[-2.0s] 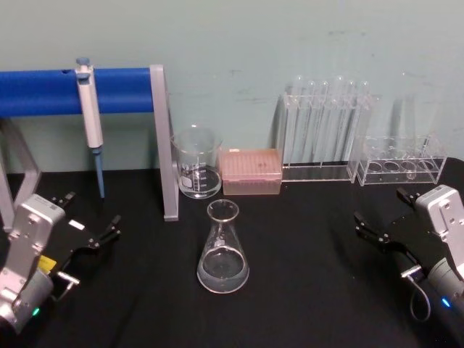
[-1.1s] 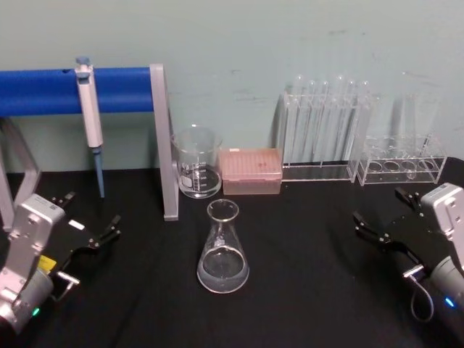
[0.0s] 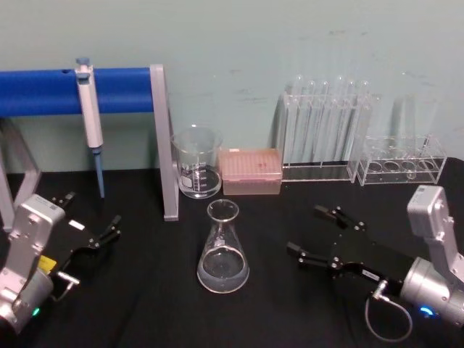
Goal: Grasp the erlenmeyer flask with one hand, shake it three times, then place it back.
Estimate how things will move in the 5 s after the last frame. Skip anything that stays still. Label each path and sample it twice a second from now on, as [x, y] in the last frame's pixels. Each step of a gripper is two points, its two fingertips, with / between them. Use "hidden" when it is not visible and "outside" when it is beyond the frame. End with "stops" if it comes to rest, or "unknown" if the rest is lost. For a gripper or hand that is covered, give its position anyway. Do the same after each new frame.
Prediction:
robot's right gripper: [290, 246]/[317, 210] [266, 250]/[289, 214] [248, 247]/[269, 210] [235, 244]/[256, 208] [223, 242]/[245, 206] [210, 240]/[234, 206] [200, 238]/[226, 206] [201, 237]/[227, 205] [202, 235]/[224, 207] [207, 228]/[219, 213] [207, 228]/[219, 213]

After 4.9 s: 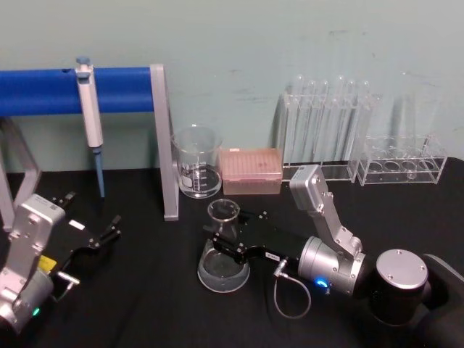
glass erlenmeyer flask: [223, 249] [224, 246] [226, 231] [229, 217] [228, 218] [227, 220] [217, 229] [219, 228] [252, 210] [301, 192] [303, 194]
robot's right gripper: [207, 228]/[219, 213] [208, 228]/[219, 213] [209, 207]/[222, 192] [216, 189]/[231, 175] [223, 189]/[239, 175] [220, 190]/[237, 176] [196, 206]/[211, 189] [197, 207]/[213, 190] [236, 183]/[255, 170] [297, 162]/[318, 154] [297, 163]/[319, 156]

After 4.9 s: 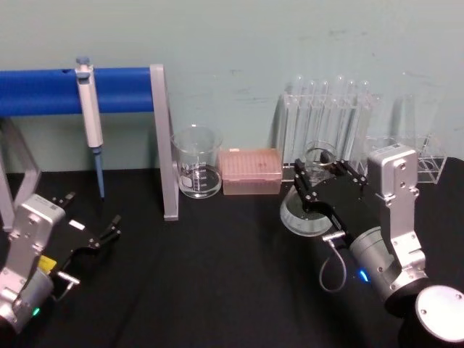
glass erlenmeyer flask: [311, 191] [271, 207] [231, 227] [225, 231] [266, 209] [300, 195] [325, 192] [292, 197] [257, 210] [246, 217] [237, 223]
robot's right gripper: [302, 162]/[324, 155] [261, 174]/[280, 163] [213, 203]/[230, 186] [207, 207]/[223, 190] [235, 186]/[254, 172] [299, 163]/[320, 156] [318, 160]/[340, 155] [282, 168]/[303, 159] [243, 183]/[261, 170] [224, 196]/[240, 181] [220, 199]/[236, 183]

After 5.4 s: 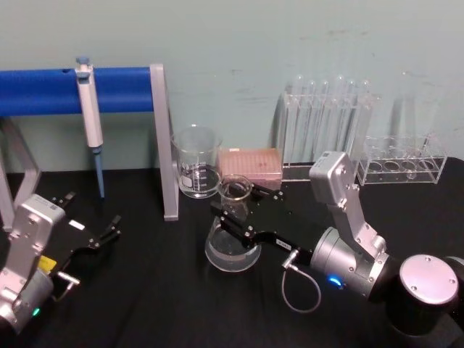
glass erlenmeyer flask: [233, 226] [227, 232] [223, 239] [222, 244] [220, 248] [219, 252] stops
robot's right gripper: [216, 203]/[231, 187] [209, 210]/[223, 194] [205, 217]/[218, 201] [203, 224]/[215, 208] [201, 229]/[213, 213] [201, 232]/[213, 216] [202, 234]/[214, 219] [202, 235]/[214, 220] [202, 237]/[215, 220] [196, 245]/[221, 214] [195, 246]/[222, 212]

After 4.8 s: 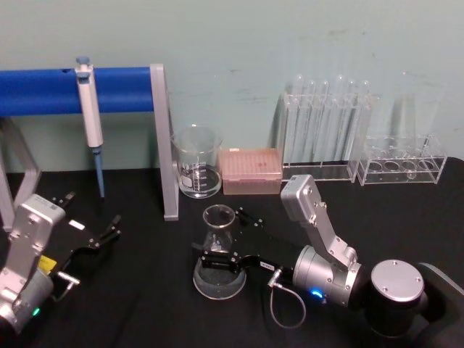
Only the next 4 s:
robot's right gripper: [195, 246]/[222, 212] [197, 246]/[224, 212] [217, 253]/[242, 218] [262, 227]/[293, 199] [280, 198]/[316, 177] [288, 194]/[325, 177] stops

